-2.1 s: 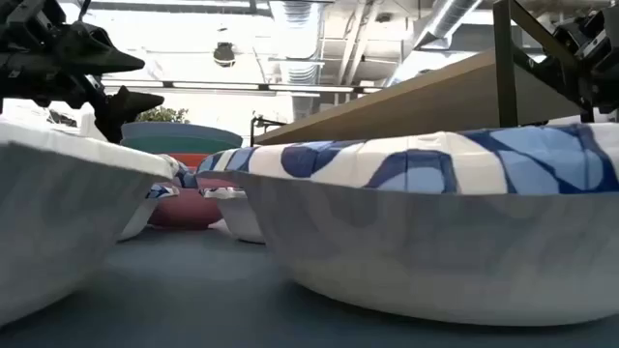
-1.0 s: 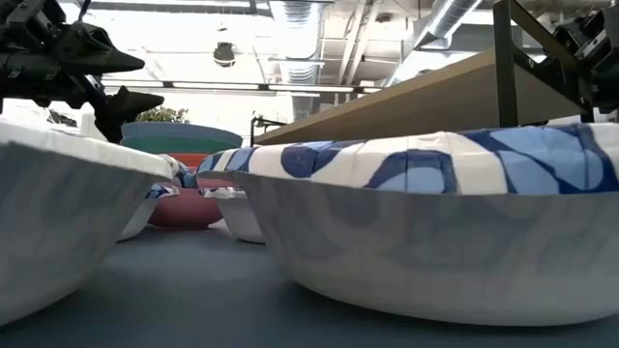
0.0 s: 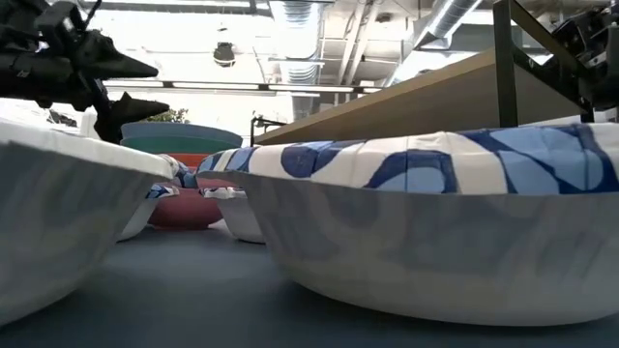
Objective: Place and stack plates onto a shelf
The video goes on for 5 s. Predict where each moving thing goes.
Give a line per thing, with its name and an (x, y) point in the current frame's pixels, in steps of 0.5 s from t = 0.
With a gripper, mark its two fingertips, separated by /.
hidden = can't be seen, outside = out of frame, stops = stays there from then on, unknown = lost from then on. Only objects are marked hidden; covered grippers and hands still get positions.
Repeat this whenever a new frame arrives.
blue plastic bowl: (181, 157) (181, 157) (181, 157) (181, 157) (181, 157) (181, 157) (181, 157) (181, 157) (181, 156) (183, 147) (205, 91)
robot's left gripper: (166, 106)/(156, 74) outside (168, 40)/(159, 2) (174, 103)/(145, 88) (175, 112)/(151, 98) (165, 124)/(143, 111) (150, 142)/(136, 136) (161, 134)/(149, 129) (156, 135)/(152, 133) (162, 119)/(162, 119) (185, 70)/(185, 70)
robot's right gripper: (498, 107)/(495, 110) (498, 69)/(495, 76) (500, 57)/(497, 66) (497, 75)/(494, 83) (497, 76)/(494, 84) (511, 27)/(506, 36) stops

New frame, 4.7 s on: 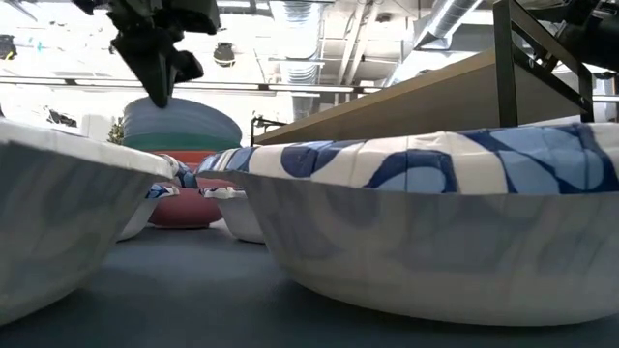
blue plastic bowl: (181, 135) (220, 62) (287, 59) (316, 94) (328, 106) stops
green plastic bowl: (181, 167) (181, 168) (181, 168) (181, 168) (181, 168) (181, 168) (181, 168) (181, 168) (179, 168) (175, 159) (192, 123)
orange plastic bowl: (181, 182) (181, 183) (181, 184) (181, 184) (181, 184) (181, 184) (181, 184) (181, 184) (180, 183) (174, 177) (168, 174)
pink plastic bowl: (181, 196) (181, 198) (181, 198) (181, 198) (181, 198) (181, 198) (181, 198) (181, 198) (180, 197) (173, 192) (167, 189)
robot's left gripper: (165, 106)/(165, 106) (211, 32)/(211, 32) (283, 30)/(283, 30) (308, 87)/(308, 87) (309, 92)/(305, 91) (246, 39)/(235, 23) (172, 89)/(157, 76) (161, 135)/(142, 127) (153, 148)/(142, 144) (152, 147)/(152, 147) (161, 103)/(161, 103)

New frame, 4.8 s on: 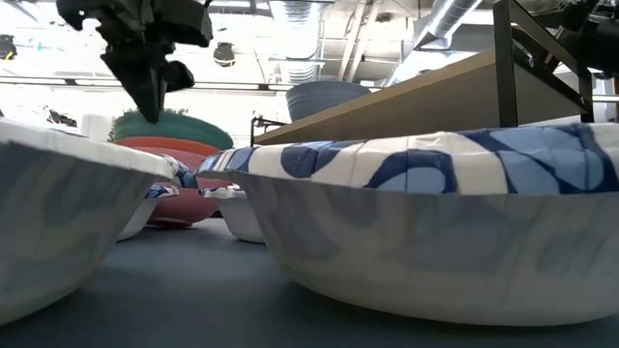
green plastic bowl: (172, 147) (221, 87) (264, 42) (289, 53) (313, 64) (329, 75) (330, 84) (331, 88) stops
blue-patterned paper bowl: (102, 213) (93, 213) (86, 213) stops
robot's left gripper: (154, 121)/(154, 121) (195, 53)/(195, 53) (274, 18)/(274, 18) (314, 47)/(314, 47) (319, 51)/(319, 51) (319, 55)/(319, 55) (326, 66)/(322, 64) (298, 29)/(293, 22) (334, 30)/(334, 29) (317, 37)/(317, 37) (315, 68)/(315, 68)

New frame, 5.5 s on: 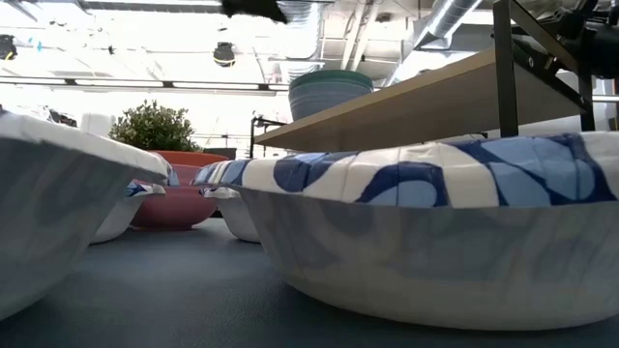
orange plastic bowl: (169, 183) (169, 183) (169, 183) (169, 183) (169, 183) (169, 183) (170, 182) (168, 159) (176, 151) (192, 107) (230, 64)
pink plastic bowl: (167, 197) (167, 197) (167, 197) (167, 197) (167, 197) (167, 197) (168, 196) (167, 180) (173, 176) (170, 185) (170, 193)
robot's left gripper: (288, 25)/(288, 25) (177, 101)/(167, 86) (155, 148)/(142, 139) (149, 162)/(135, 155) (145, 171)/(139, 169) (144, 167)/(140, 165) (145, 166)/(145, 166) (153, 137)/(153, 137) (169, 128)/(169, 128) (181, 113)/(181, 113) (232, 18)/(232, 18)

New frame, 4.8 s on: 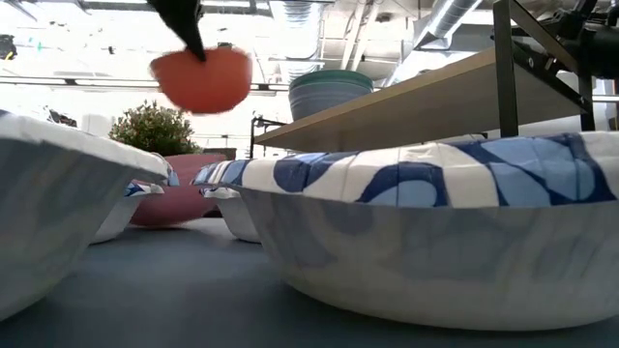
orange plastic bowl: (202, 80) (271, 40) (316, 46) (326, 53) (331, 71) (331, 78) stops
robot's left gripper: (206, 61)/(206, 61) (270, 10)/(270, 10) (318, 29)/(318, 29) (320, 43)/(320, 43) (322, 61)/(322, 61) (320, 63)/(319, 62) (320, 62)/(313, 60) (255, 22)/(244, 5) (154, 99)/(137, 87) (130, 165)/(110, 161) (118, 182)/(108, 181)
robot's right gripper: (502, 44)/(499, 53) (501, 48)/(498, 57) (500, 50)/(497, 59) (500, 50)/(497, 59) (500, 51)/(496, 60) (500, 52)/(496, 60) (500, 52)/(496, 60) (500, 52)/(496, 61) (498, 57)/(495, 66) stops

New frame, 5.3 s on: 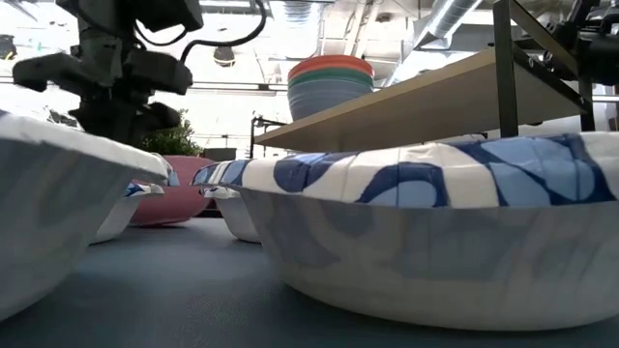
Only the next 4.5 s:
pink plastic bowl: (158, 190) (189, 84) (251, 11) (315, 23) (324, 41) (325, 57) (326, 62) (328, 67) (329, 72) (329, 72)
robot's left gripper: (121, 176)/(121, 176) (173, 55)/(173, 55) outside (302, 14)/(302, 14) (302, 36)/(302, 36) (300, 50)/(300, 50) (297, 58)/(297, 58) (299, 59)/(294, 59) (305, 42)/(296, 44) outside
robot's right gripper: (497, 58)/(494, 67) (497, 59)/(494, 67) (496, 62)/(493, 70) (495, 66)/(493, 75) (495, 67)/(492, 76) (495, 67)/(492, 76) (495, 67)/(492, 76) (495, 67)/(492, 76) (495, 68)/(492, 76) (493, 72)/(491, 81)

